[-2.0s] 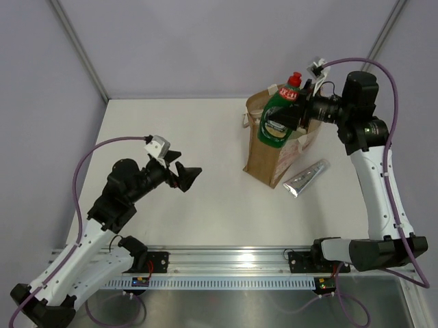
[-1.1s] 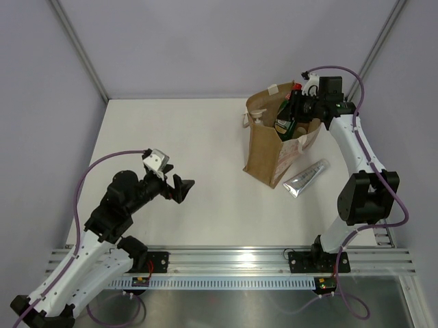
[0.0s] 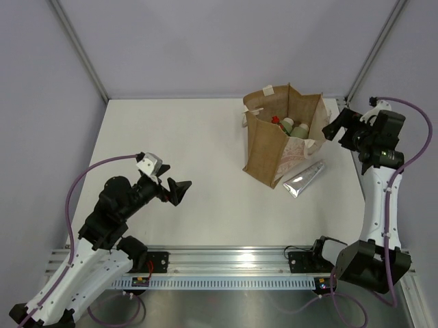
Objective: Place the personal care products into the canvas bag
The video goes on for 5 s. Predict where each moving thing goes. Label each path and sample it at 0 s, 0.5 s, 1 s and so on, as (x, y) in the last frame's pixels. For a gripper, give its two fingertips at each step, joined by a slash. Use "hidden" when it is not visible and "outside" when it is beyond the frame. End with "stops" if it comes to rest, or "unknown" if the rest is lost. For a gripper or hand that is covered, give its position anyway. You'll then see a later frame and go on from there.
silver tube: (305, 178) (305, 178) (305, 178) (305, 178) (305, 178) (305, 178) (306, 179) (319, 179) (332, 167) (330, 163) (329, 163)
robot's right gripper: (325, 129)/(346, 137) (322, 146)/(336, 159) (328, 136)/(344, 142) (333, 157)/(343, 173) (320, 158)/(333, 174) (316, 161)/(329, 177) (314, 162)/(323, 172) (332, 164)/(340, 172) (346, 152)/(354, 158) (350, 151)/(350, 151) (335, 151)/(353, 150)

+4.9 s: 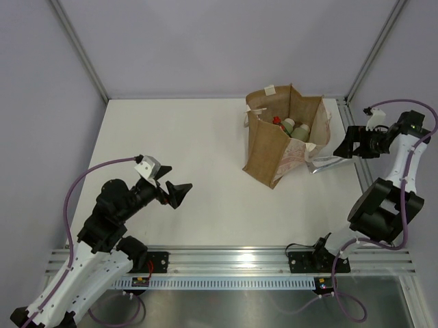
silver tube: (329, 163) (329, 163) (329, 163) (329, 163) (328, 162) (328, 181) (329, 182) (334, 170) (339, 129) (290, 111) (291, 122)
robot's right gripper: (334, 153)/(352, 153) (349, 164)/(358, 141) (351, 169)/(351, 148) (347, 169)/(346, 150) (342, 168)/(340, 158) (346, 185)/(344, 177) (349, 187)/(348, 179) (356, 177)/(357, 167) (367, 137)/(370, 126) (308, 116)/(310, 107) (292, 118)/(307, 100)

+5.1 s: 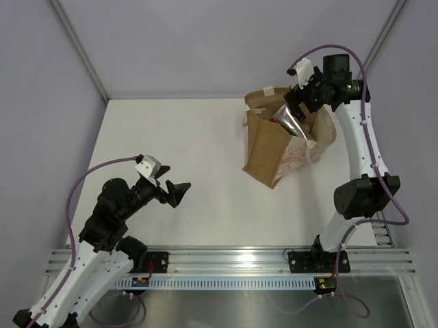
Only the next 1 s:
robot's right gripper: (293, 113)/(310, 96) (315, 136)/(345, 134) (325, 153)/(356, 154)

